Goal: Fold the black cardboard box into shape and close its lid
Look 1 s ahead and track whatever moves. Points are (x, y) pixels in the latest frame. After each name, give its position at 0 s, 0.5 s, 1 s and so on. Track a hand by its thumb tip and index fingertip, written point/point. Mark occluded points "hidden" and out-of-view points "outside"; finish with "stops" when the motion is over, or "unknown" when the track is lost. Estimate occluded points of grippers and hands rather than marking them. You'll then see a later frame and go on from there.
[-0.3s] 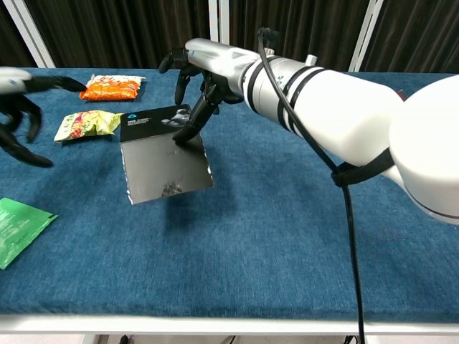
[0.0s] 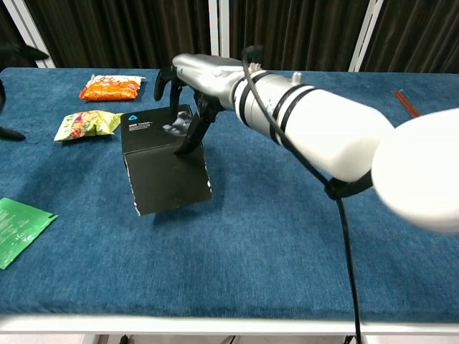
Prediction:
black cardboard box: (166, 159) (162, 145) (166, 141)
left robot hand: (24, 138)/(48, 57) (4, 100)/(0, 18) outside
right robot hand: (176, 152)/(174, 115) (181, 149)/(174, 128) (205, 106)/(184, 52)

